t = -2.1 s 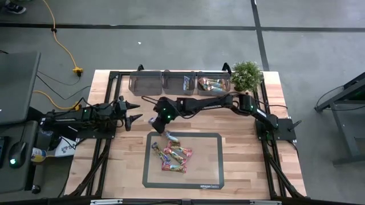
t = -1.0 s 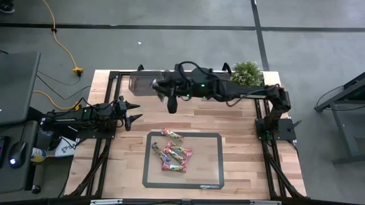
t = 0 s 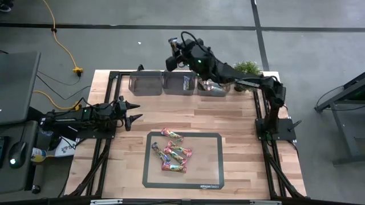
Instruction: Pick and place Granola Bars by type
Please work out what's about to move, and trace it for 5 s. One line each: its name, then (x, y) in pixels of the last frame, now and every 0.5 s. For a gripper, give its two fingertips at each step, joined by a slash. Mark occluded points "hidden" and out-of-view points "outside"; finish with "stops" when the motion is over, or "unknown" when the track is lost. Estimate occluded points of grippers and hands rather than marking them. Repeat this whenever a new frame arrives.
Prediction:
blue-wrapped granola bar: (173, 45) (174, 58) (179, 78) (182, 83) (182, 84) (182, 85) stops
robot's right gripper: (171, 45)/(173, 44) (170, 56)/(171, 55) (178, 70)/(180, 70) (184, 76)/(186, 75) (183, 78)/(185, 78) (181, 81)/(183, 79) (171, 79)/(174, 77) (162, 72)/(165, 69) (161, 74)/(163, 69) (181, 87)/(182, 81) (204, 89)/(204, 84)

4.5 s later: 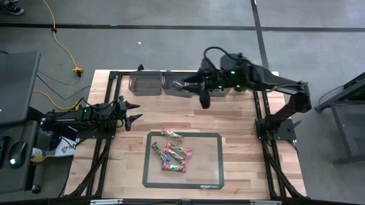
robot's right gripper: (181, 87)/(182, 81) (204, 89)/(204, 84) (225, 94)/(224, 91) (255, 87)/(255, 87) (264, 88)/(264, 88) (254, 92)/(254, 92) (241, 101)/(241, 101) (235, 104)/(235, 104) (229, 117)/(229, 117) (229, 112)/(229, 112) (229, 112)/(229, 112)

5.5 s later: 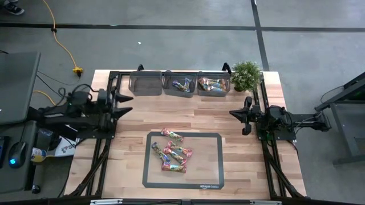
robot's left gripper: (135, 99)/(134, 108) (143, 113)/(141, 123) (148, 134)/(142, 143) (157, 139)/(151, 148) (163, 146)/(158, 154) (160, 146)/(155, 153) (161, 147)/(155, 154) (162, 148)/(156, 155) (160, 150)/(156, 155) (161, 149)/(158, 153) (162, 148)/(160, 150)

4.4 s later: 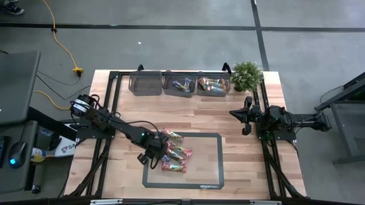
blue-wrapped granola bar: (161, 153) (165, 155) (169, 156) (179, 146) (199, 120) (198, 81) (187, 49) (179, 40) (172, 49) (176, 67) (180, 77)
robot's left gripper: (161, 150)/(158, 153) (161, 148)/(160, 151) (163, 149)/(162, 152) (181, 148)/(179, 151) (206, 121)/(205, 125) (193, 75)/(196, 78) (180, 49)/(183, 50) (173, 38)/(175, 40) (169, 50)/(170, 52) (170, 68)/(170, 70) (174, 80)/(174, 82)

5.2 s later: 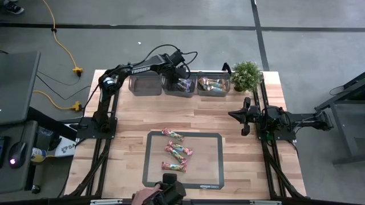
robot's left gripper: (177, 79)/(177, 81) (178, 81)/(179, 86) (180, 76)/(180, 81) (161, 76)/(160, 83) (157, 91)/(156, 100) (162, 119)/(160, 126) (167, 125)/(165, 132) (170, 127)/(167, 134) (172, 128)/(169, 135) (174, 127)/(170, 136) (177, 128)/(172, 137)

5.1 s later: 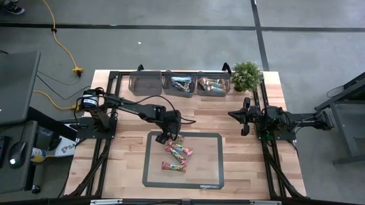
pink-wrapped granola bar: (172, 135) (172, 135) (172, 135) (172, 135) (172, 135) (173, 135) (175, 132) (179, 126) (180, 105) (171, 85) (161, 67)
robot's left gripper: (176, 129)/(172, 138) (176, 131)/(172, 140) (176, 132)/(173, 139) (176, 133)/(173, 139) (175, 134)/(173, 138) (176, 131)/(175, 135) (176, 131)/(175, 135) (179, 126)/(179, 130) (181, 103)/(181, 108) (168, 78)/(170, 82) (160, 64)/(162, 68)

